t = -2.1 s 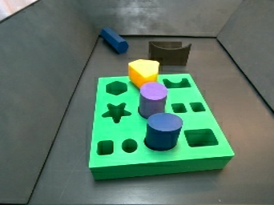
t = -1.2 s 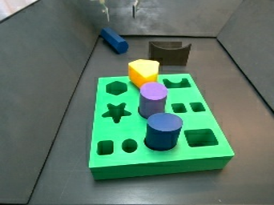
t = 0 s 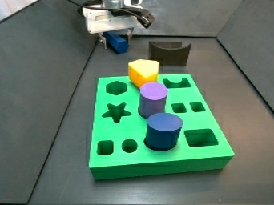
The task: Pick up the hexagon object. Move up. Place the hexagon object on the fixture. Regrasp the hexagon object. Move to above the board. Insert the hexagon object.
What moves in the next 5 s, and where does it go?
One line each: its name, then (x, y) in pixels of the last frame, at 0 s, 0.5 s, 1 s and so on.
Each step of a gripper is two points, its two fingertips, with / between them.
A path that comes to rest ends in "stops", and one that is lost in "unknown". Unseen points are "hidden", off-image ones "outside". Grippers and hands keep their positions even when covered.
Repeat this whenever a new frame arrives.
blue hexagonal peg: (114, 41) (116, 41) (116, 39) (116, 37) (116, 26) (116, 13) (117, 1) (120, 0) (129, 0) (145, 0) (158, 0)
gripper: (127, 45)/(107, 48) (121, 46)/(113, 47) (122, 46)/(113, 47) (122, 43)/(113, 45) (121, 33)/(112, 34) (122, 21)/(112, 23) (121, 5)/(110, 6) outside outside/(125, 1) (153, 2)/(140, 3) (165, 5)/(152, 6)

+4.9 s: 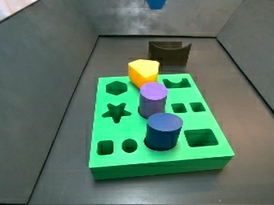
blue hexagonal peg: (156, 0) (167, 0) (173, 0) (173, 6) (173, 22) (173, 37) (172, 38) (172, 39) stops
gripper: (162, 4)/(149, 5) (175, 5)/(161, 7) (182, 6)/(169, 6) (181, 9)/(168, 9) (178, 34)/(166, 34) (178, 45)/(166, 45) (183, 46)/(161, 46) (189, 32)/(162, 31) (194, 10)/(164, 10) outside outside

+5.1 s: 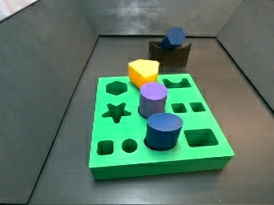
blue hexagonal peg: (172, 40) (172, 40) (172, 40) (172, 40) (172, 40) (172, 40) (172, 40) (172, 40) (175, 28) (179, 12) (182, 0)
gripper: outside outside outside outside outside outside (192, 14)/(162, 13) (188, 35)/(161, 35) (180, 40)/(168, 40) (186, 17)/(173, 18) outside

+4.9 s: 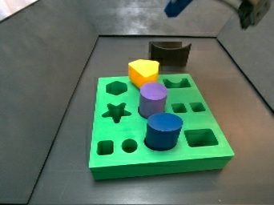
blue hexagonal peg: (182, 0) hidden hidden (139, 0) (135, 0) (132, 0) (117, 2) (107, 26) (105, 40) (109, 49) (110, 55)
gripper: outside outside outside outside outside outside outside (115, 8)/(95, 2) (113, 32)/(96, 25) (121, 47)/(105, 41) (112, 49)/(96, 43)

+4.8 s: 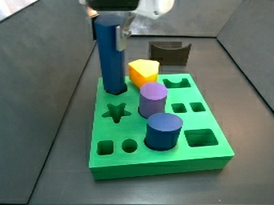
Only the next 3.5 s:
blue hexagonal peg: (111, 54) (108, 56) (111, 57) (110, 53) (112, 52) (112, 55) (115, 57) (124, 67)
green shape board: (156, 125) (156, 125) (157, 125) (152, 121) (152, 119) (153, 122) (154, 122) (157, 122)
yellow block: (144, 74) (144, 74) (145, 74) (142, 71) (142, 70) (146, 72) (148, 72) (153, 71)
purple cylinder: (153, 100) (153, 100) (153, 100) (149, 97) (149, 95) (151, 98) (151, 98) (155, 98)
blue oval peg: (163, 131) (163, 131) (164, 132) (158, 127) (157, 124) (156, 129) stops
gripper: (117, 48)/(102, 42) (113, 51)/(97, 45) (117, 52)/(101, 46) (116, 46)/(99, 42) (121, 45)/(103, 42) (118, 52)/(103, 46) (121, 52)/(106, 47) (132, 64)/(117, 60)

